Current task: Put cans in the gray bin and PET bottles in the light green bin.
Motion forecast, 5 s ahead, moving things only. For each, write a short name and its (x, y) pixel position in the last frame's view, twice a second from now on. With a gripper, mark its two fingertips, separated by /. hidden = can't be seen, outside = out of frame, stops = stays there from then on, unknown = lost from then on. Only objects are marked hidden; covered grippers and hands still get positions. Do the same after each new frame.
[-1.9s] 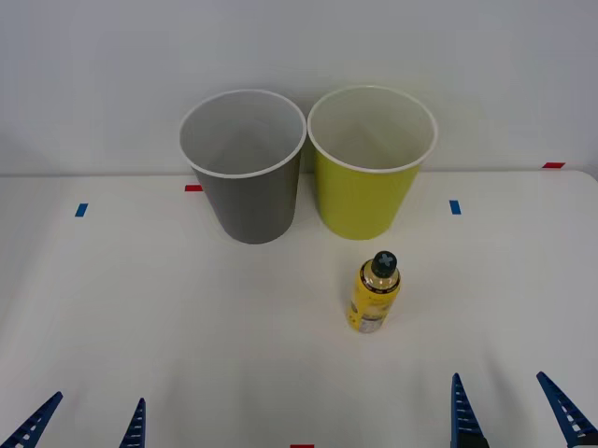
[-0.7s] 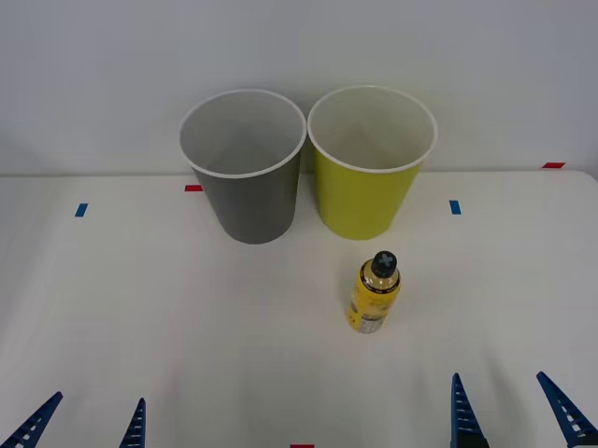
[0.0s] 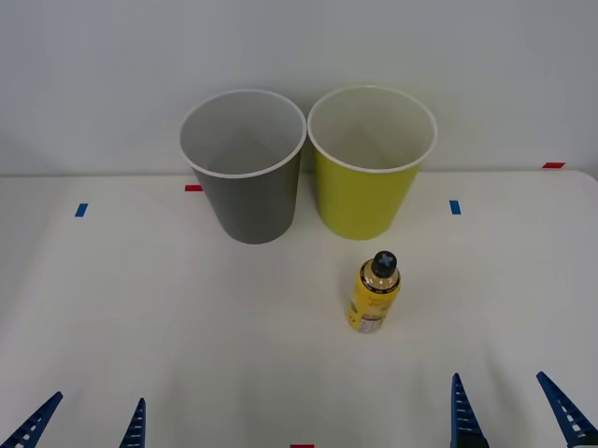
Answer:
robot's right gripper: (460, 377)/(538, 375) (460, 377)/(538, 375) (457, 382)/(534, 381) (443, 400)/(518, 383) (411, 397)/(478, 362) (392, 375)/(456, 339) (375, 345)/(436, 312) (356, 315)/(416, 287) (349, 293)/(407, 268) (345, 281)/(403, 257) (361, 272)/(384, 262)

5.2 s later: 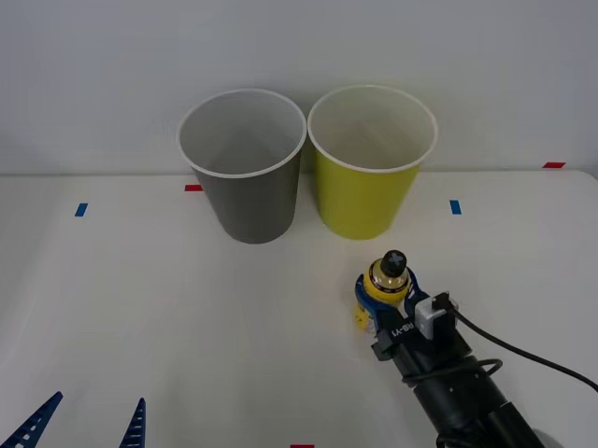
yellow-labeled PET bottle: (381, 294) (379, 293) (385, 273) (389, 229) (375, 145) (360, 85) (355, 51) (378, 45) (385, 58) (373, 105) (362, 153)
robot's right gripper: (368, 269)/(377, 265) (363, 268)/(373, 264) (365, 254)/(375, 250) (371, 205)/(382, 202) (360, 116)/(372, 115) (330, 41)/(343, 40) (339, 12)/(351, 11) (363, 9)/(375, 7) (378, 9)/(390, 8) (379, 8)/(402, 4) (366, 17)/(439, 8)

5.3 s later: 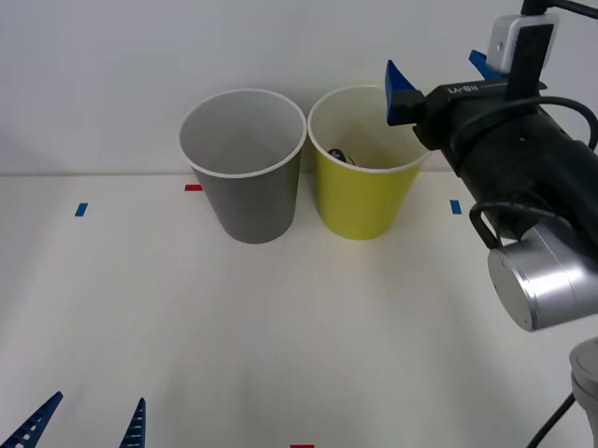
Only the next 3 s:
robot's right gripper: (392, 61)/(468, 53) (417, 130)/(493, 124) (433, 165)/(509, 162) (455, 239)/(525, 238) (481, 306)/(556, 306) (493, 366)/(573, 368) (500, 383)/(581, 387)

